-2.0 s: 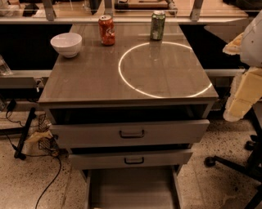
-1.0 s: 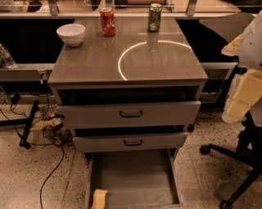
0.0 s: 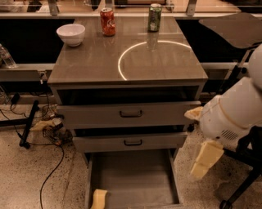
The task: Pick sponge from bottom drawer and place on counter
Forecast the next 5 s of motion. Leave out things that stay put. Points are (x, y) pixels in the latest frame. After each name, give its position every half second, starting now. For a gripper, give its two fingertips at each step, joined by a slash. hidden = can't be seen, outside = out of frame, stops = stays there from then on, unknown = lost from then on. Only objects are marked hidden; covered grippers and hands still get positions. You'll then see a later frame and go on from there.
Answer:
robot gripper: (194, 177)/(185, 115) (179, 187)/(173, 125) (160, 188)/(161, 132) (145, 185)/(151, 136) (134, 184)/(143, 141) (129, 184)/(139, 142) (122, 185)/(132, 146) (115, 189)/(124, 152) (110, 195)/(119, 159) (107, 199)/(116, 165) (107, 201)/(116, 168)

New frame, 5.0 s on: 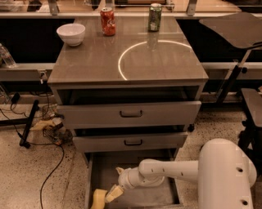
yellow sponge: (99, 200) (99, 200) (99, 200) (99, 200) (99, 200) (99, 198) (99, 197) (101, 194) (106, 189) (107, 189) (114, 187)
robot gripper: (107, 201)/(116, 168) (102, 201)/(113, 171) (99, 202)/(111, 173) (97, 204)/(110, 176) (95, 206)/(109, 178) (96, 201)/(107, 180) (97, 197)/(105, 182) (99, 191)/(105, 182) (106, 184)/(109, 177) (107, 183)/(111, 176) (113, 182)/(117, 175)

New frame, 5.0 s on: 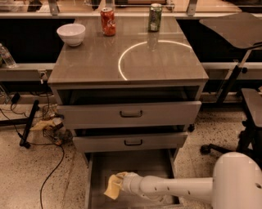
yellow sponge: (114, 187) (125, 184) (130, 181) (130, 177) (134, 168) (141, 154) (147, 136) (151, 119) (154, 108) (159, 92) (162, 59)
robot gripper: (113, 182)/(117, 175) (125, 180)/(129, 172) (129, 177)/(133, 169) (130, 174)/(134, 165) (133, 165)/(138, 155) (141, 151)/(147, 141) (147, 133)/(154, 124) (151, 116)/(159, 107) (154, 105)/(163, 96) (159, 88)/(169, 78) (163, 53)/(173, 42)

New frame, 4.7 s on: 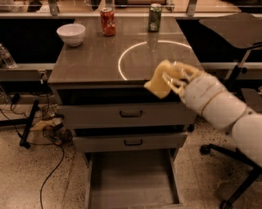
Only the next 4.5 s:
yellow sponge: (163, 79) (161, 49) (155, 38) (150, 40) (150, 49) (151, 56) (147, 62) (143, 69) (143, 71) (142, 72)
robot gripper: (164, 75)/(174, 64) (162, 43)/(173, 32) (157, 30)/(167, 20) (152, 31)/(163, 23) (152, 41)/(162, 34) (154, 49)/(163, 43) (150, 58)/(172, 43) (146, 61)/(185, 35) (150, 46)/(198, 16) (152, 36)/(208, 3)

